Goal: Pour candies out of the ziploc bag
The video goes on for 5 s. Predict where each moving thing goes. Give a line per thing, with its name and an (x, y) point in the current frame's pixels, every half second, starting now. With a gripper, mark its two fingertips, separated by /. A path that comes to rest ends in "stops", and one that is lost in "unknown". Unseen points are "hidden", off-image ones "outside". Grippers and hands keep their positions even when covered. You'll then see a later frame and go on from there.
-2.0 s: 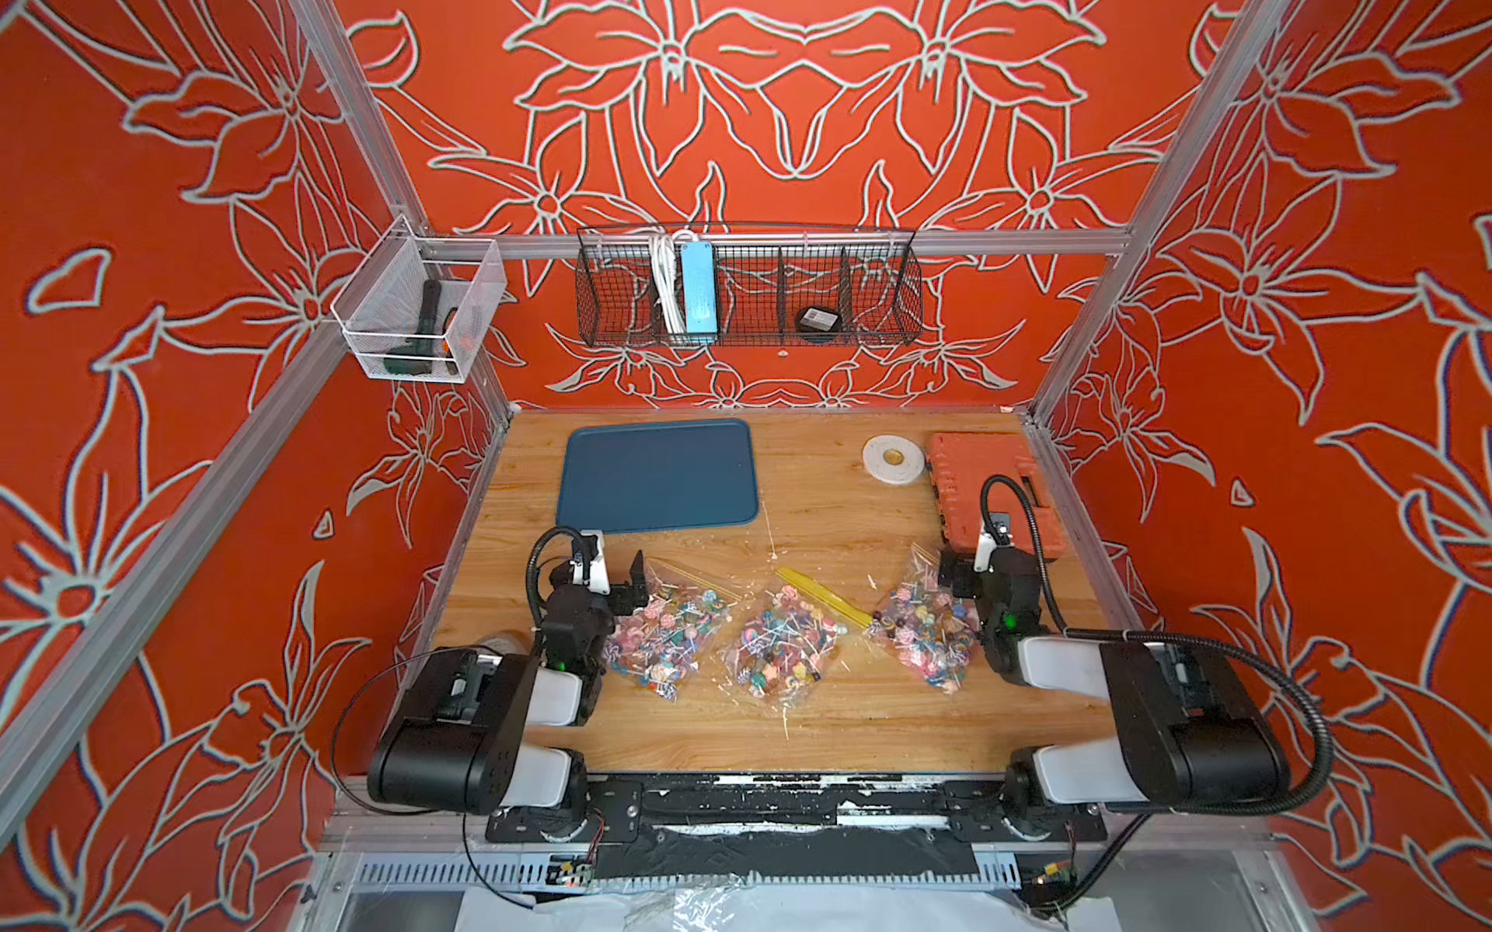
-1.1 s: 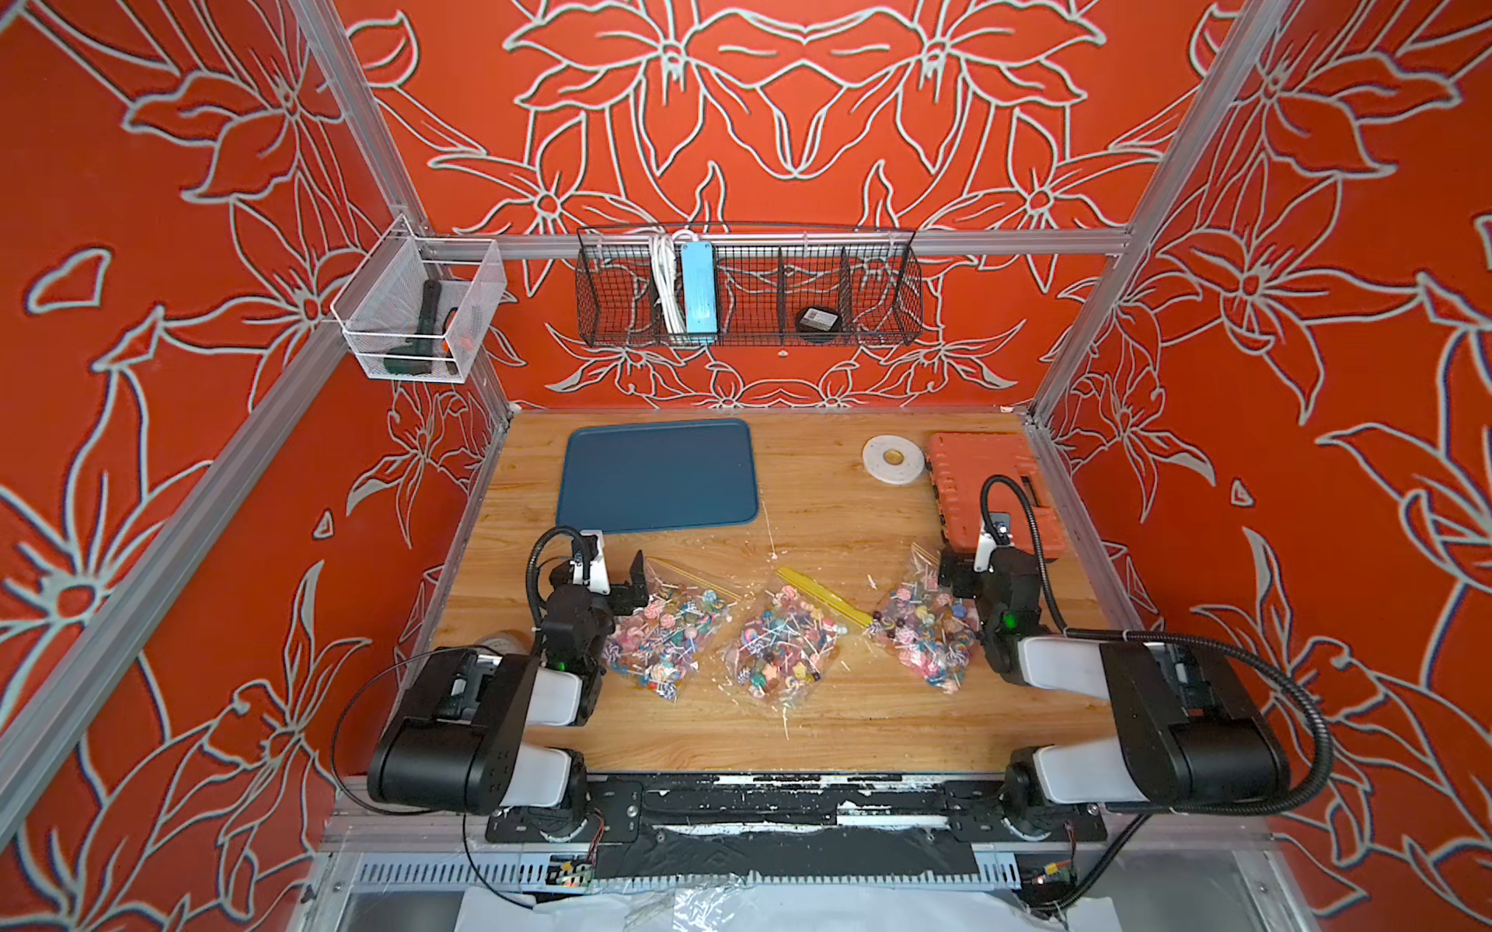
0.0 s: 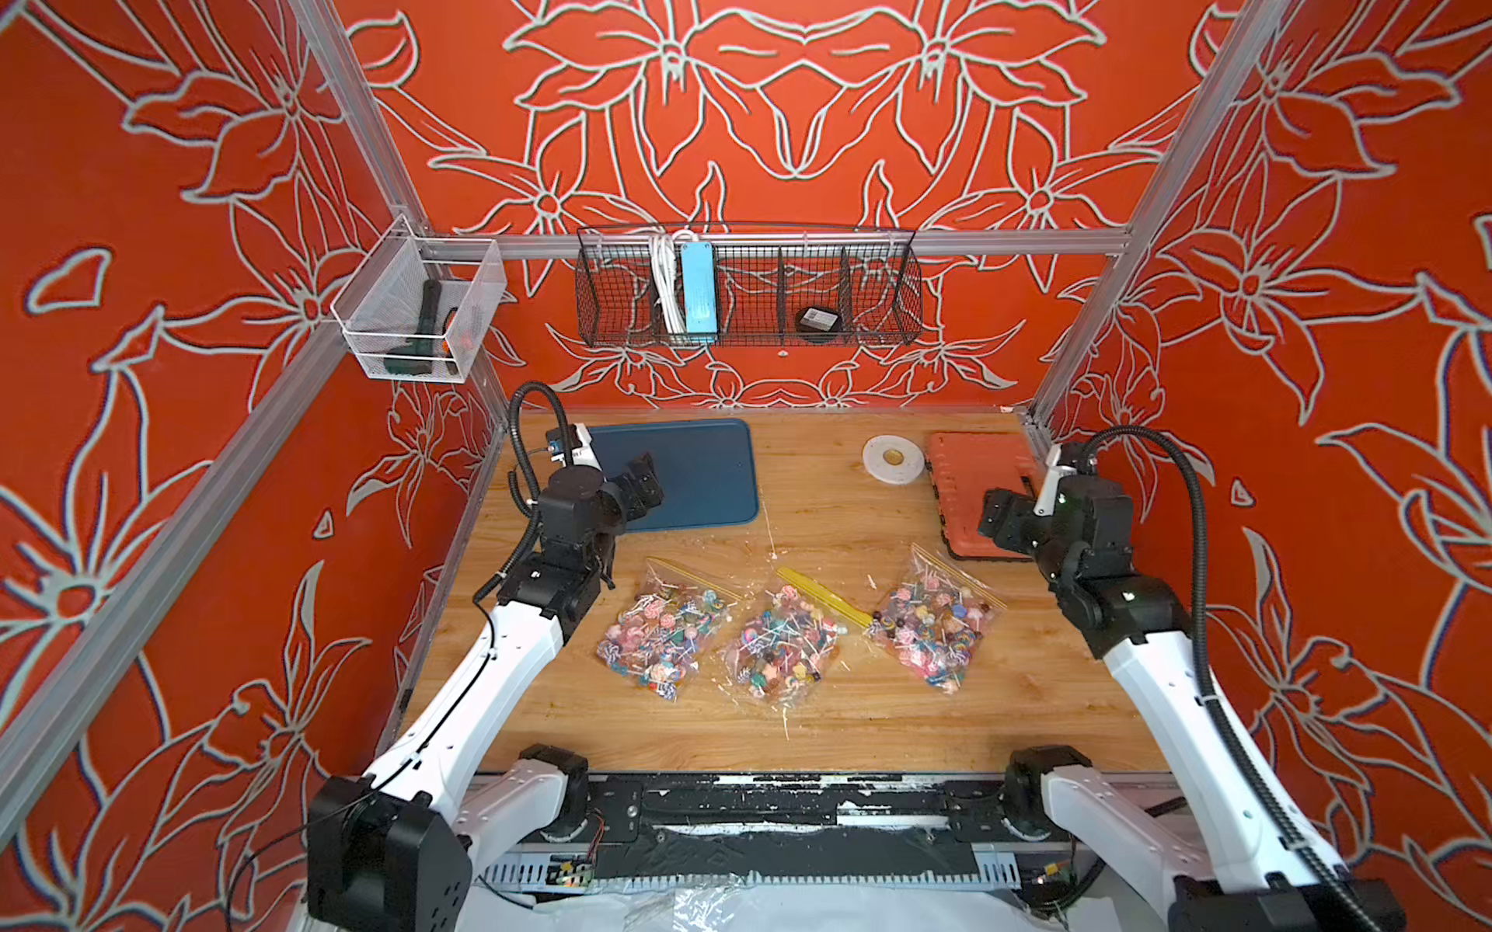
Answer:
left gripper: (583, 461)/(648, 454) (667, 589)/(704, 585) (629, 636)/(667, 634) (616, 661)/(651, 673) (622, 657)/(655, 673) (628, 650)/(657, 664) (629, 628)/(656, 635) (629, 596)/(652, 592) (690, 590)/(710, 576) (726, 601)/(744, 590) (724, 607)/(741, 600)
right gripper: (986, 496)/(1033, 496) (846, 606)/(870, 620) (727, 634)/(753, 636) (683, 606)/(701, 615) (681, 603)/(695, 610) (688, 605)/(698, 612) (704, 606)/(712, 611) (722, 595)/(730, 602) (765, 590)/(776, 599) (825, 584)/(840, 599) (844, 584)/(861, 604)

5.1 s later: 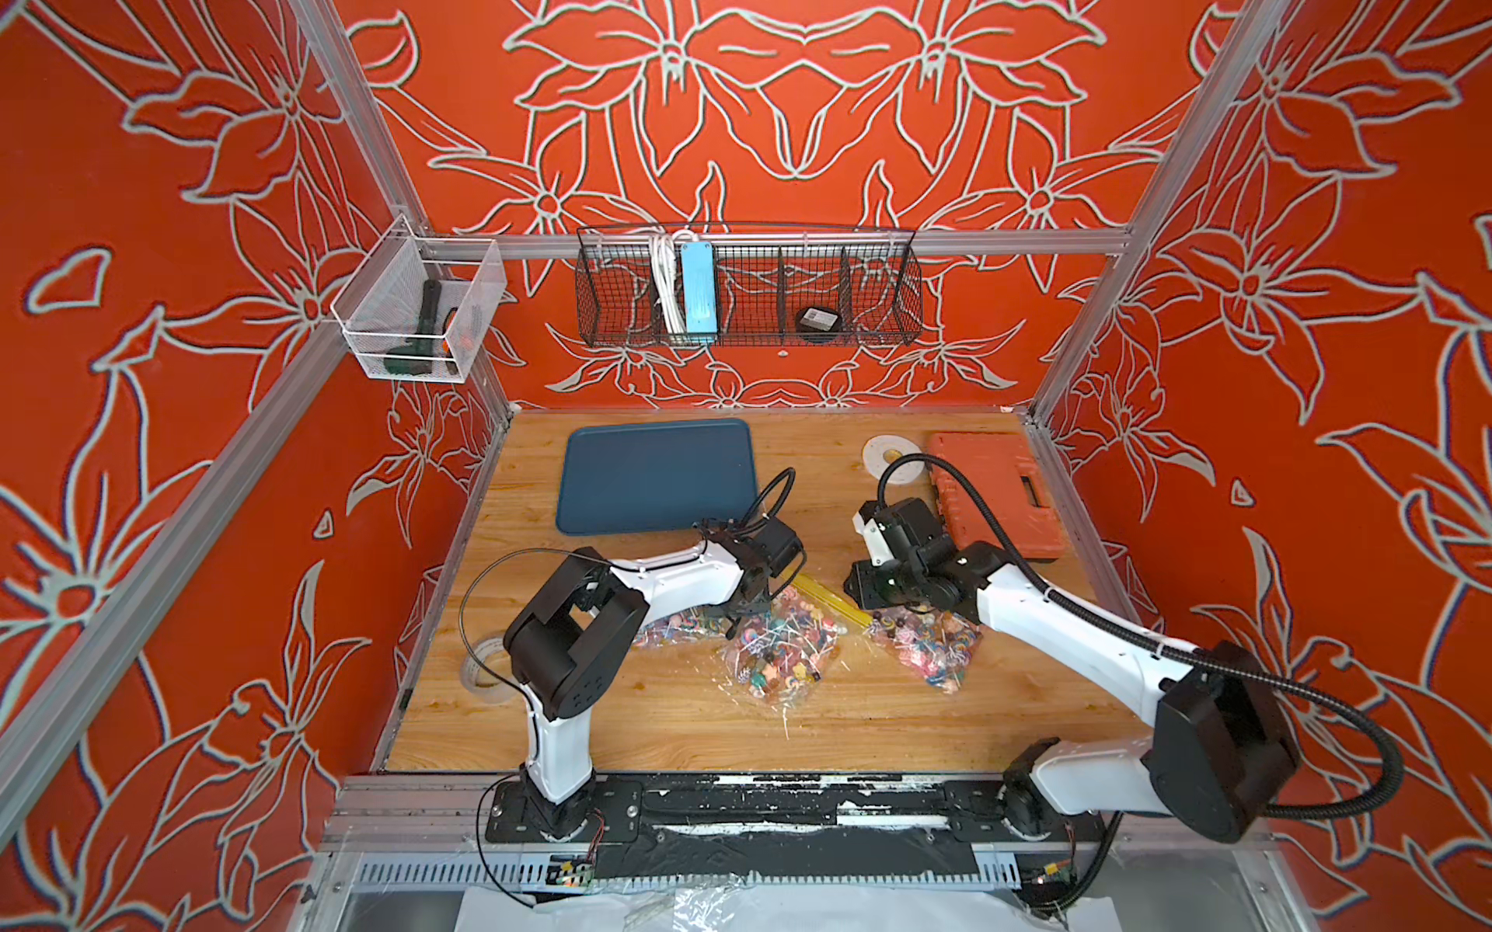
right gripper: (846, 585)/(863, 606) (829, 576)/(846, 594) (812, 566)/(830, 582) (795, 557)/(814, 571) (759, 569)/(777, 578) (732, 580)/(750, 588) (720, 592)/(737, 603) (720, 594)/(734, 603) (720, 596)/(730, 603) (720, 599)/(727, 603) (734, 601)/(741, 608)

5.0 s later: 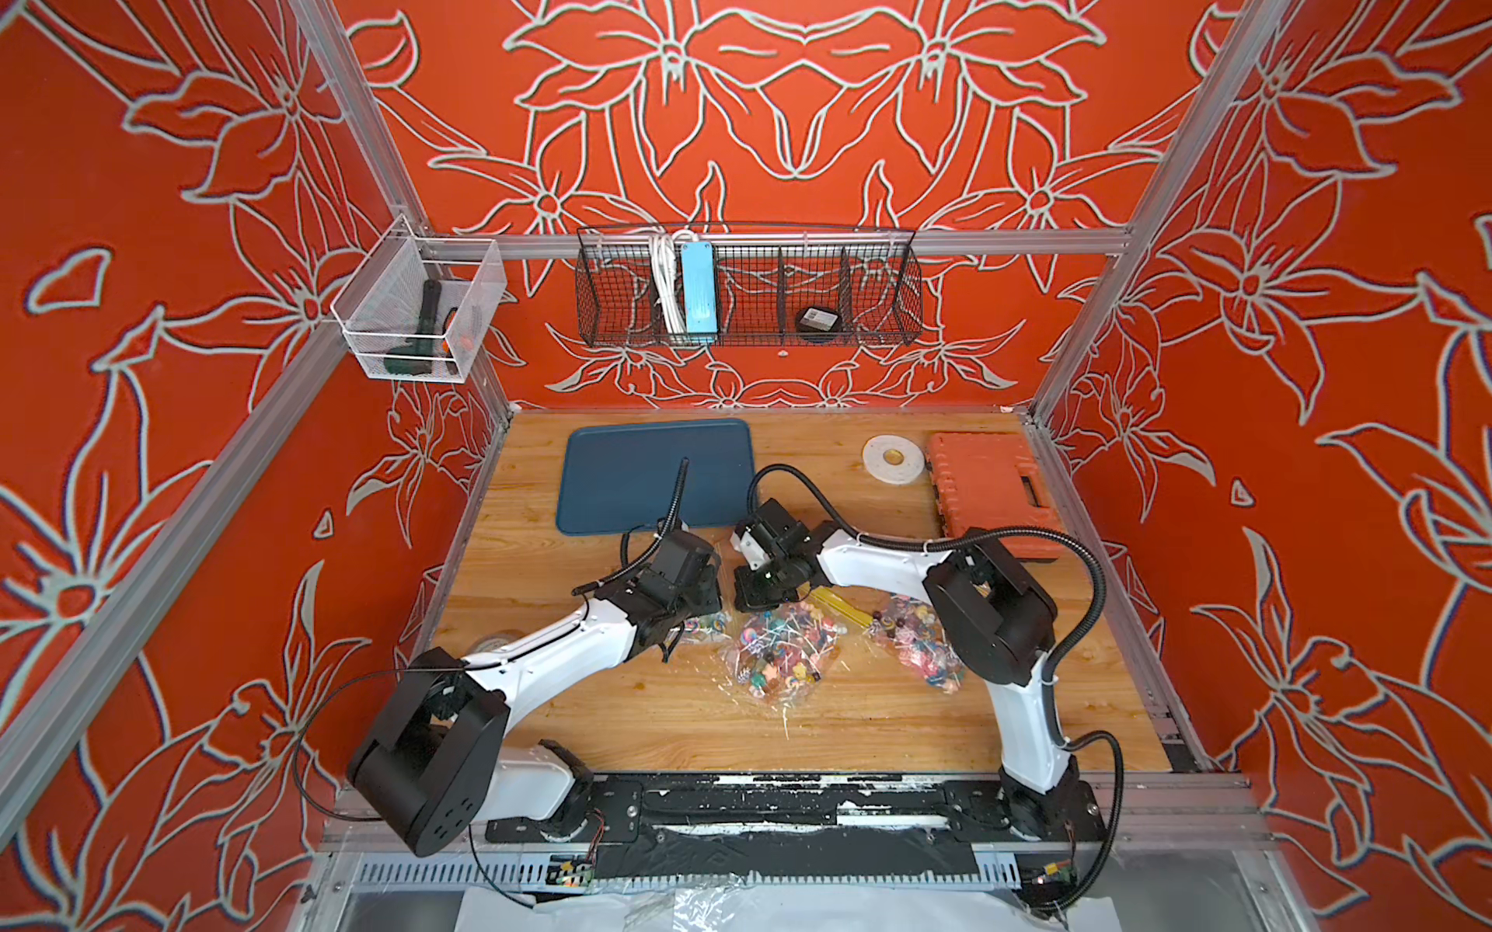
right gripper: (734, 601)/(741, 608) (727, 601)/(734, 606) (730, 601)/(737, 606) (732, 602)/(739, 607) (735, 604)/(742, 609) (736, 606)/(743, 610) (735, 606)/(742, 610) (737, 606)/(744, 610) (741, 602)/(748, 606) (744, 596)/(752, 603) (749, 548)/(761, 558)

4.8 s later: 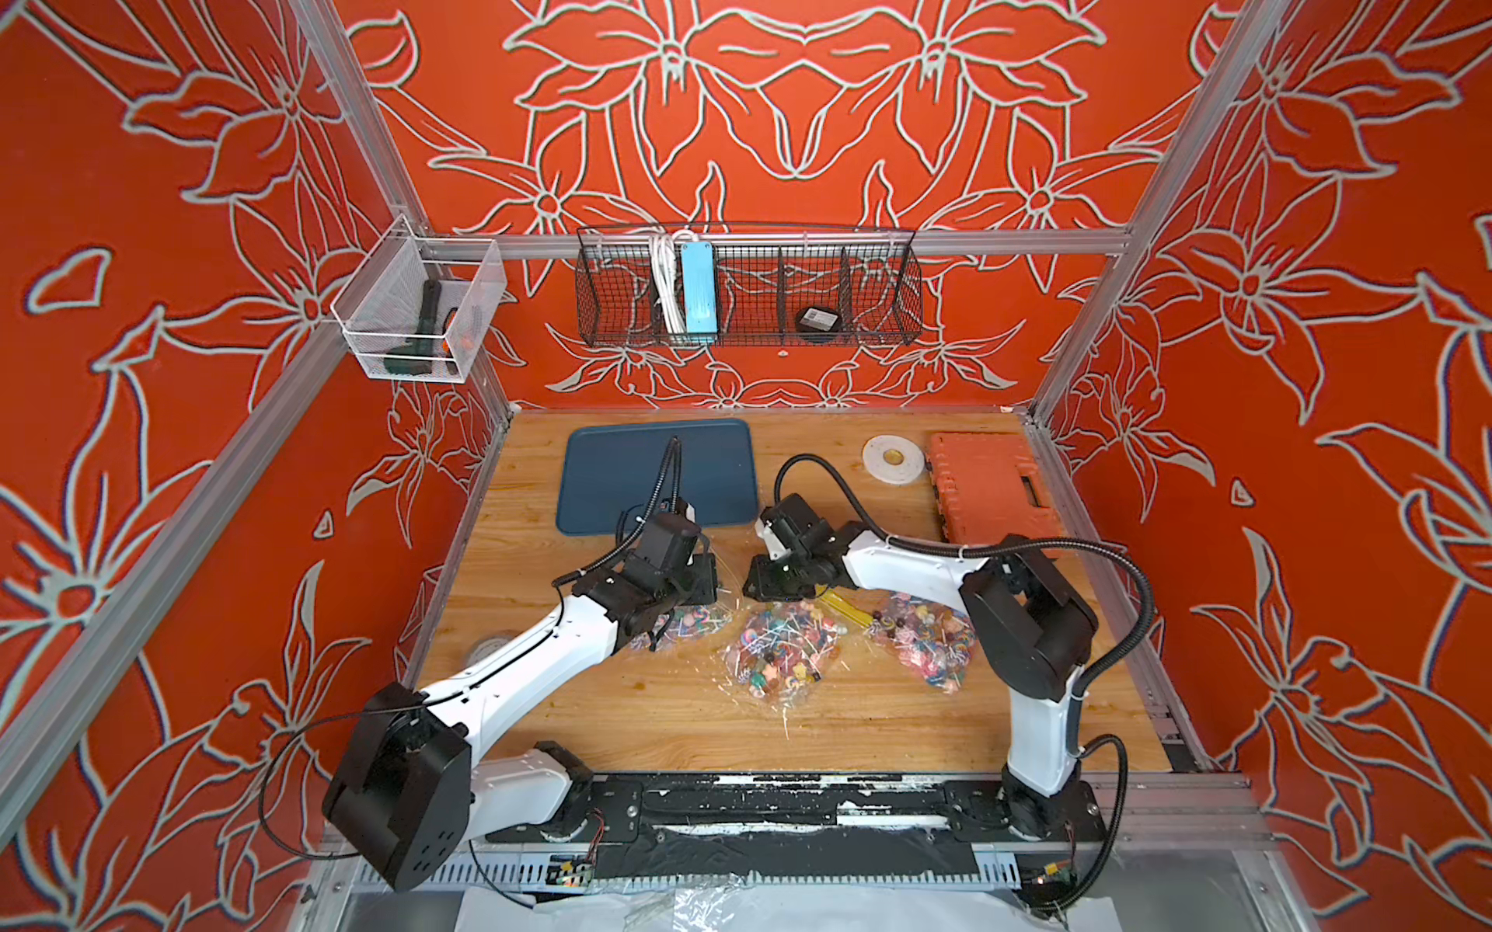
blue tray: (657, 475) (657, 475) (657, 475) (660, 477) (690, 485) (734, 491) (755, 492) (767, 499) stops
right gripper: (744, 589)/(755, 599) (758, 485)/(769, 496) (751, 493)/(761, 505) (747, 501)/(755, 509) (773, 513)/(779, 518) (817, 522)/(824, 527) (839, 526)/(845, 530) (849, 543)/(858, 550) (786, 555)/(804, 566) (723, 569)/(739, 585) (704, 578)/(718, 592)

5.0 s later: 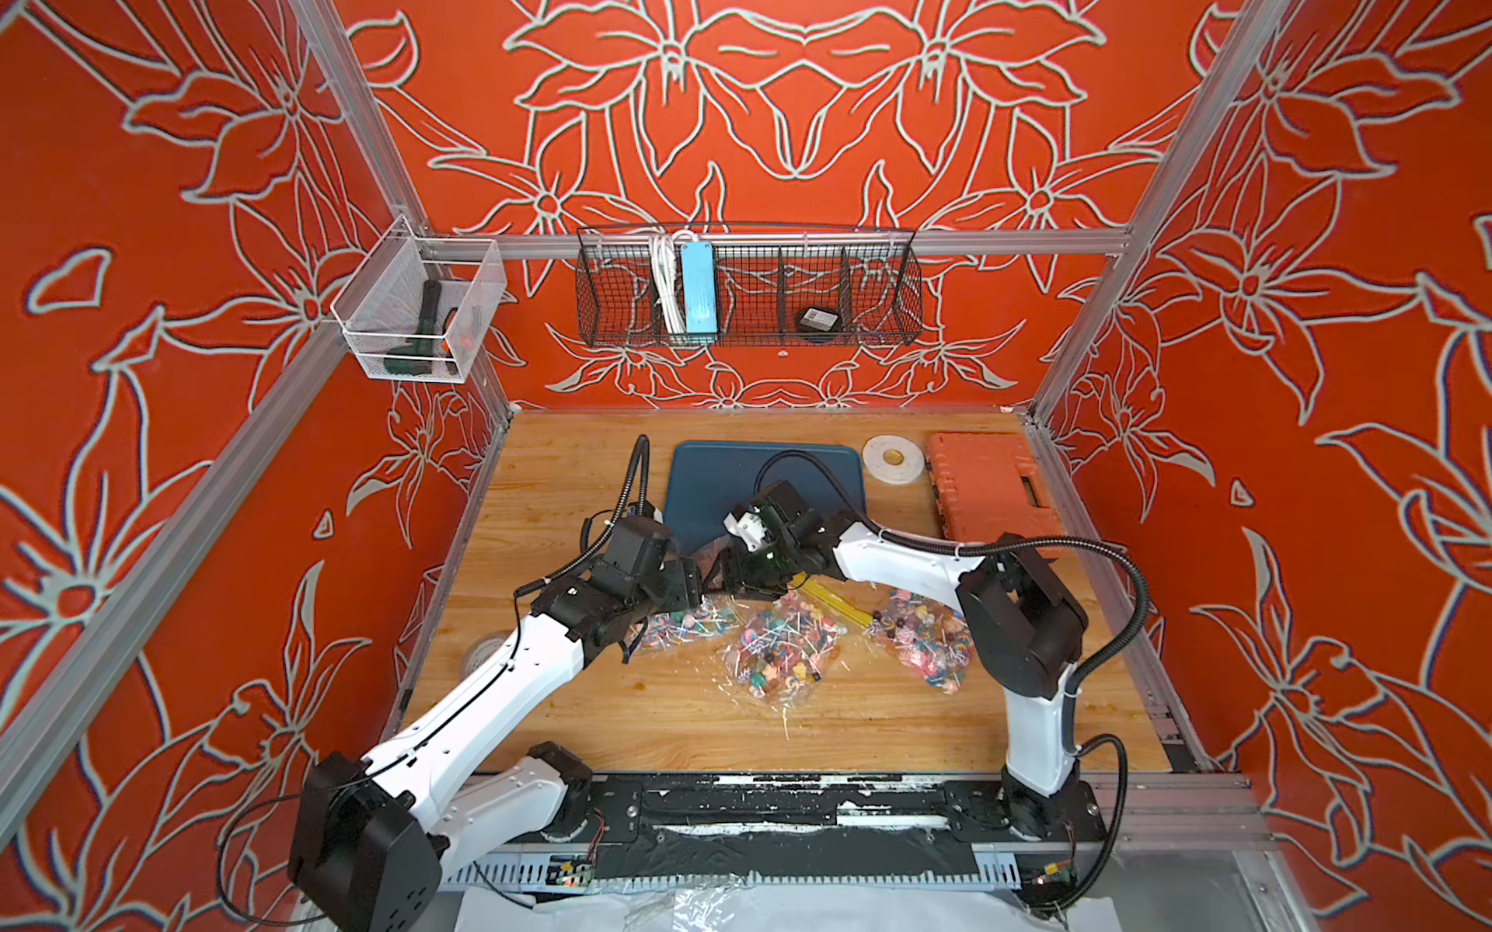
left gripper: (678, 613)/(702, 592) (653, 617)/(660, 585) (652, 620)/(648, 586) (651, 622)/(636, 587) (652, 622)/(635, 591) (651, 622)/(637, 597) (646, 620)/(641, 608) stops
right gripper: (704, 578)/(718, 592) (704, 585)/(711, 592) (702, 581)/(709, 588) (700, 576)/(707, 583) (699, 577)/(706, 582) (699, 578)/(706, 582) (699, 578)/(706, 582) (699, 578)/(706, 582) (698, 574)/(705, 581) (693, 568)/(700, 575) (687, 546)/(694, 553)

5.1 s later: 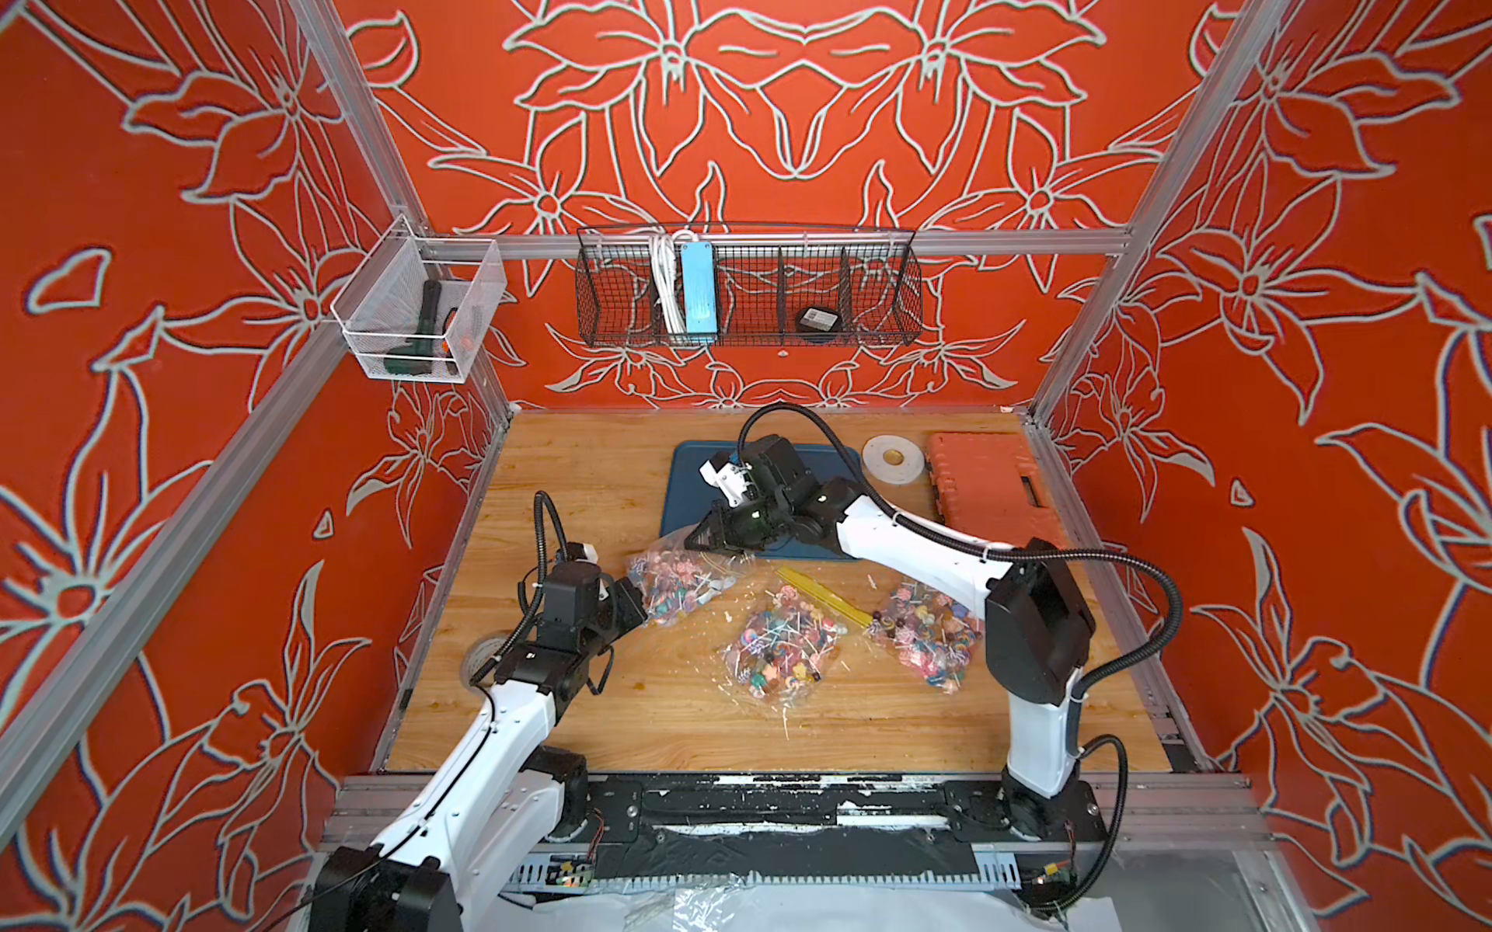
clear ziploc bag of candies: (683, 576) (692, 543) (711, 496) (733, 490) (759, 489) (784, 489) stops
left gripper: (643, 610)/(639, 601) (650, 580)/(646, 569) (674, 520)/(669, 508) (706, 492)/(701, 482) (739, 474)/(734, 464) (766, 466)/(763, 456) (772, 457)/(767, 450) (772, 457)/(765, 450) (767, 457)/(760, 450) stops
right gripper: (685, 541)/(692, 548) (685, 508)/(692, 515) (720, 461)/(727, 466) (741, 464)/(748, 469) (767, 473)/(774, 477) (795, 473)/(802, 477) (807, 482)/(814, 487) (800, 482)/(807, 487) (790, 482)/(797, 487) (783, 479)/(790, 484) (779, 478)/(786, 482)

